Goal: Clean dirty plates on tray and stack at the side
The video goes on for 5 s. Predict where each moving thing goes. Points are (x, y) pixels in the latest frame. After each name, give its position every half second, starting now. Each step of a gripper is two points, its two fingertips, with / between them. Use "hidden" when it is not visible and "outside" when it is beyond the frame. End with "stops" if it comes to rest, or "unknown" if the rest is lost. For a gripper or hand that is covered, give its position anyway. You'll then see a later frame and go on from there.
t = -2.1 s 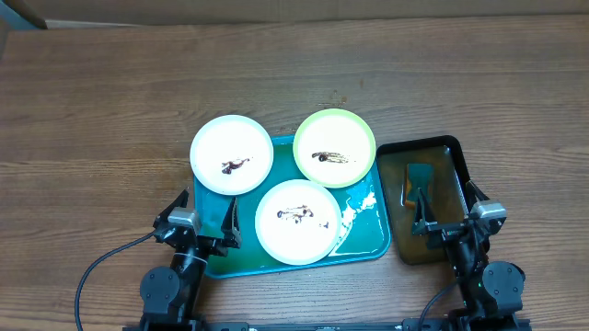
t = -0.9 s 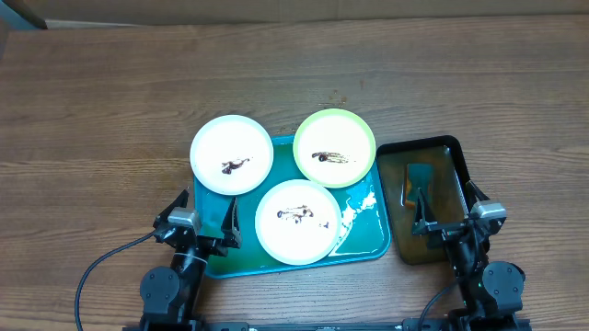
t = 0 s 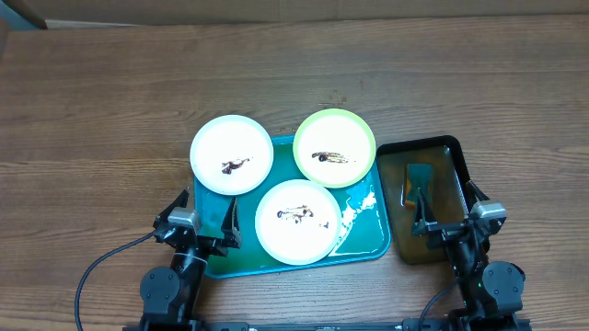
robot's left gripper: (187, 193)/(233, 199) (187, 193)/(233, 199) (186, 193)/(232, 198) (184, 197)/(230, 201) (179, 194)/(228, 197) (188, 174)/(236, 180) (226, 189)/(264, 196) (246, 218)/(261, 221) (255, 223)/(255, 223) stops
robot's right gripper: (420, 190)/(468, 185) (420, 190)/(468, 185) (420, 190)/(468, 185) (421, 193)/(467, 191) (429, 188)/(476, 192) (420, 168)/(468, 176) (414, 170)/(461, 178) (414, 170)/(461, 178) (419, 165)/(455, 171) (409, 173)/(436, 178) (414, 190)/(425, 192)

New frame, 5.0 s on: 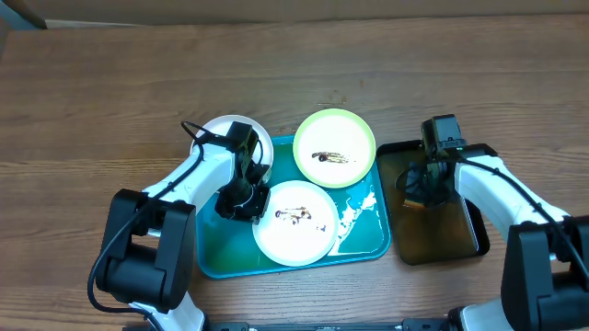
green and yellow sponge: (417, 187) (417, 188) (396, 173) (317, 196) (289, 212) (294, 213) (312, 214) (330, 214) (332, 216) (329, 215) (320, 207)
robot's right gripper: (414, 190)/(425, 192) (421, 190)/(422, 190) (394, 177)/(394, 177) (310, 196)/(310, 196) (291, 214)/(291, 214) (290, 216)/(290, 216) (322, 216)/(322, 216) (338, 215)/(338, 215) (327, 208)/(327, 208) (335, 220)/(335, 220) (309, 200)/(309, 200)

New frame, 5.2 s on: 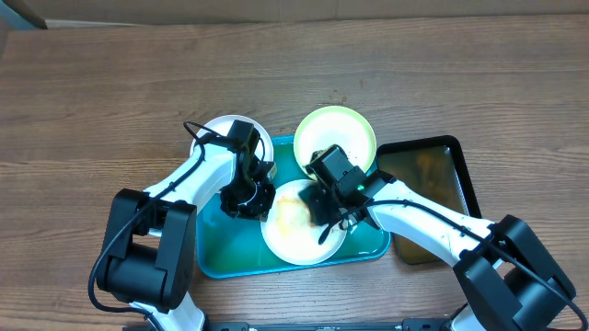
white plate: (304, 222) (304, 222) (306, 221) (307, 221) (305, 222) (303, 220) (304, 221) (306, 221) (304, 221) (293, 208) (277, 192)
green and yellow sponge: (316, 204) (323, 213) (324, 217) (327, 211) (325, 202) (320, 208) (317, 219) (324, 210) (323, 197) (370, 189) (425, 174)
robot's left gripper: (264, 219)/(264, 219) (265, 219)/(265, 219) (264, 219)/(264, 219) (266, 219)/(266, 219) (265, 219)/(265, 219) (264, 219)/(264, 219) (264, 219)/(264, 219) (266, 219)/(266, 219) (265, 219)/(265, 219) (255, 203)/(256, 203) (239, 185)/(239, 185)
robot's right gripper: (321, 209)/(321, 209) (334, 212)/(334, 212) (329, 235)/(329, 235) (335, 193)/(335, 193) (338, 211)/(338, 211) (314, 202)/(314, 202) (324, 232)/(325, 232) (338, 205)/(338, 205) (318, 210)/(318, 210) (376, 181)/(376, 181) (440, 174)/(440, 175)

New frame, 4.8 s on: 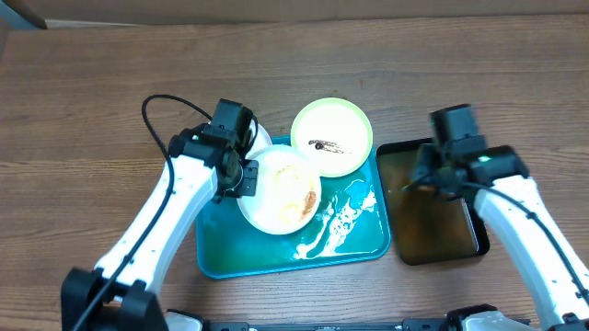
white plate: (279, 189) (274, 196) (279, 177) (276, 172) (275, 172) (275, 172) (276, 173) (264, 166) (235, 146) (191, 143) (138, 153)
green and yellow sponge: (424, 172) (427, 177) (424, 181) (422, 178) (416, 177) (412, 177) (412, 179) (413, 188) (416, 173) stops
robot's left gripper: (238, 185)/(238, 185) (245, 181)/(245, 181) (254, 167)/(254, 167) (250, 161)/(250, 161) (250, 161)/(250, 161) (250, 161)/(250, 161) (250, 162)/(250, 162) (251, 163)/(251, 163) (226, 151)/(226, 151) (125, 148)/(125, 148) (85, 172)/(85, 172)
robot's right gripper: (431, 173)/(431, 173) (437, 179)/(437, 179) (433, 184)/(433, 184) (428, 182)/(428, 182) (417, 180)/(417, 180) (412, 190)/(412, 190) (417, 178)/(417, 178) (412, 189)/(413, 190) (418, 181)/(418, 181) (420, 173)/(420, 173) (420, 176)/(420, 176)

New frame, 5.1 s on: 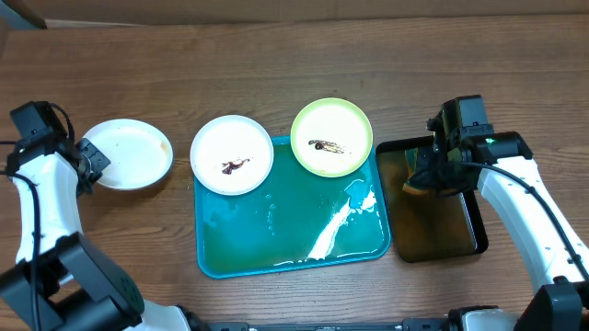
white plate: (127, 154) (133, 169) stops
white plate: (232, 154) (232, 154) (232, 154) (232, 154) (237, 156) (245, 162) (258, 179) (270, 193) (279, 202) (284, 205) (295, 196)
light green plate: (331, 138) (331, 138) (331, 138) (331, 138) (331, 138) (330, 143) (332, 146) (335, 144) (335, 142) (335, 140) (339, 129)
green and yellow sponge: (418, 172) (418, 174) (418, 175) (418, 175) (418, 176) (418, 178) (419, 179) (383, 186) (324, 198) (288, 211) (290, 212)
robot's left gripper: (89, 173)/(89, 173) (86, 183)/(100, 172) (124, 113)/(149, 103) (177, 111)/(217, 110) (198, 140)/(209, 139) (205, 159)/(205, 159) (214, 181)/(214, 181) (237, 196)/(237, 196) (241, 203)/(241, 203) stops
robot's right gripper: (420, 177)/(420, 177) (420, 178)/(421, 178) (421, 179)/(421, 179) (421, 180)/(421, 180) (421, 180)/(421, 180) (421, 182)/(421, 182) (422, 185)/(422, 185) (408, 184)/(408, 184) (329, 194)/(329, 194) (286, 217)/(286, 217) (304, 204)/(304, 204)

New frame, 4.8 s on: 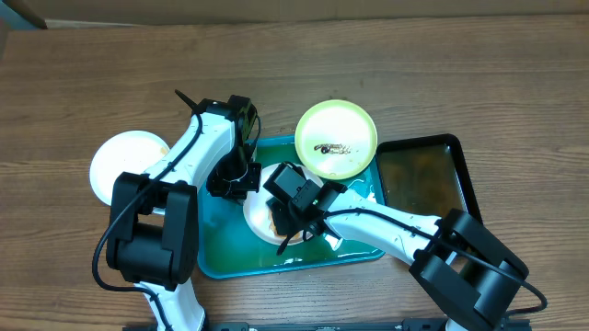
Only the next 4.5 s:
white plate: (285, 204) (309, 185) (310, 186) (311, 187) (311, 188) (311, 187) (309, 193) stops
light green plate: (336, 140) (344, 112) stops
green and yellow sponge: (283, 218) (301, 203) (299, 204) (297, 205) (296, 205) (323, 191) (324, 188) (323, 185) (322, 181) (321, 177)
robot's left gripper: (241, 203)/(241, 203) (239, 198)/(249, 198) (259, 182)/(276, 182) (268, 180)/(281, 181) (273, 187)/(273, 187) (271, 189)/(271, 189) stops
robot's right gripper: (290, 215)/(290, 215) (309, 199)/(309, 199) (305, 204)/(305, 204) (305, 206)/(305, 206) (305, 207)/(305, 207) (330, 195)/(330, 195) (327, 190)/(327, 190) (337, 189)/(337, 189) (313, 202)/(313, 202) (324, 179)/(324, 179)

